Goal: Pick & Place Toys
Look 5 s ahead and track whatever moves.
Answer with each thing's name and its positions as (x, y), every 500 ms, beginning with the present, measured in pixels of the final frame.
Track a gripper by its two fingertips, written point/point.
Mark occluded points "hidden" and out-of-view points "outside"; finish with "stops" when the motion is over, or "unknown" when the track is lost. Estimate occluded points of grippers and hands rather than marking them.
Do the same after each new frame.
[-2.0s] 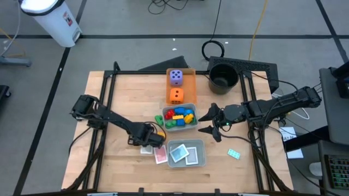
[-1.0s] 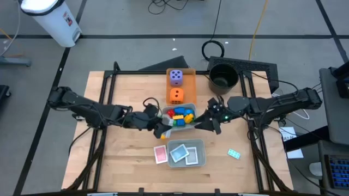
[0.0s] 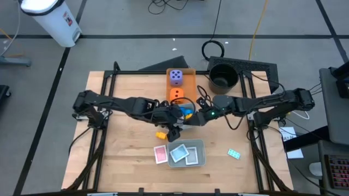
grey-backed card deck: (177, 122) (177, 121) (177, 120) (177, 120) (176, 120) (179, 137) (190, 150) (190, 148) (189, 148) (192, 152) (192, 153)
robot's left gripper: (178, 118)/(182, 129) (178, 116)/(182, 128) (177, 115)/(180, 126) (176, 114)/(180, 126) (174, 109)/(179, 122) (160, 92)/(166, 104) (166, 106)/(173, 118) (171, 116)/(175, 131) (160, 122)/(161, 137) (163, 131)/(162, 146) (164, 130)/(163, 146)
robot's right gripper: (183, 122)/(185, 121) (180, 122)/(182, 121) (178, 120)/(179, 120) (178, 120)/(179, 120) (179, 121)/(179, 121) (182, 134)/(182, 134) (195, 152)/(196, 151) (192, 146)/(193, 144) (192, 153)/(192, 151) (193, 156)/(194, 153) (194, 156)/(194, 153)

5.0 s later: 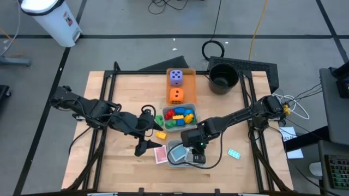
robot's left gripper: (164, 130)/(163, 146) (163, 131)/(162, 147) (153, 127)/(154, 141) (145, 127)/(147, 142) (146, 122)/(150, 134) (153, 105)/(155, 117) (158, 107)/(158, 119) (158, 112)/(158, 120) stops
robot's right gripper: (194, 156)/(194, 153) (194, 156)/(194, 150) (194, 140)/(195, 133) (197, 122)/(200, 115) (203, 126)/(207, 120) (199, 132)/(202, 126) stops

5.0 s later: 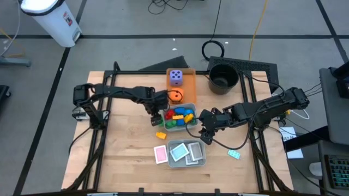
green toy block: (160, 120) (160, 120) (160, 120) (160, 120) (161, 121) (161, 121) (154, 121) (147, 120) stops
robot's left gripper: (157, 114)/(159, 120) (159, 112)/(161, 125) (159, 113)/(162, 125) (157, 108)/(162, 119) (152, 108)/(160, 118) (154, 109)/(162, 119) (147, 109)/(155, 120) (139, 108)/(146, 119) (142, 110)/(146, 122) (146, 112)/(143, 125) (150, 111)/(148, 123)

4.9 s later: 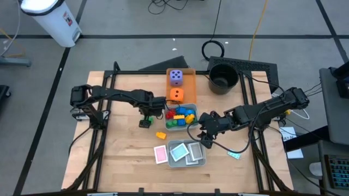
green toy block: (148, 120) (147, 120) (147, 121) (147, 122) (147, 122) (146, 122) (147, 120) (155, 113) (165, 107) (171, 112) (178, 113)
robot's left gripper: (149, 111)/(147, 123) (152, 111)/(150, 124) (150, 114)/(148, 126) (150, 115)/(148, 127) (149, 116)/(149, 125) (149, 118)/(149, 123) (147, 120)/(147, 120) (152, 113)/(153, 114) (167, 103)/(167, 103) (174, 108)/(174, 109) (181, 110)/(181, 110)
robot's right gripper: (197, 136)/(200, 130) (197, 136)/(200, 130) (197, 136)/(200, 130) (197, 136)/(200, 130) (197, 136)/(200, 130) (197, 136)/(200, 130) (197, 136)/(200, 130) (196, 137)/(198, 130) (180, 129)/(182, 121) (177, 118)/(178, 112) (178, 118)/(178, 112)

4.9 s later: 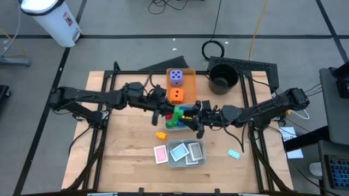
green toy block: (178, 113) (179, 112) (180, 111) (180, 111) (180, 111) (184, 105) (185, 106) (178, 106) (172, 112) (173, 115) (173, 118)
robot's left gripper: (180, 110)/(180, 110) (181, 107)/(181, 107) (182, 106)/(182, 106) (185, 107)/(184, 109) (185, 103)/(184, 109) (181, 108)/(178, 112) (171, 101)/(168, 106) (159, 95)/(156, 102) (156, 101)/(153, 107) (156, 103)/(153, 110) (156, 104)/(153, 111)
robot's right gripper: (178, 118)/(178, 112) (178, 116)/(178, 110) (178, 116)/(178, 111) (178, 117)/(177, 113) (178, 116)/(178, 112) (181, 111)/(181, 107) (185, 110)/(185, 107) (179, 111)/(180, 107) (175, 117)/(176, 113) (177, 119)/(178, 116) (176, 120)/(178, 116)

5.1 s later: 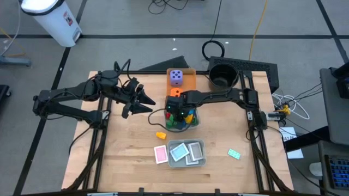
robot's left gripper: (156, 104)/(153, 111) (156, 105)/(152, 111) (153, 115)/(151, 123) (149, 128)/(148, 136) (150, 137)/(150, 146) (154, 139)/(153, 148) (155, 138)/(154, 147) (156, 132)/(157, 141) (158, 128)/(159, 136) stops
robot's right gripper: (177, 121)/(179, 117) (177, 122)/(179, 117) (174, 120)/(177, 114) (178, 127)/(180, 119) (208, 143)/(210, 134) (228, 155)/(231, 147) (234, 156)/(237, 150) (233, 155)/(236, 149) (232, 155)/(235, 149) (232, 154)/(234, 150) (228, 154)/(230, 150)

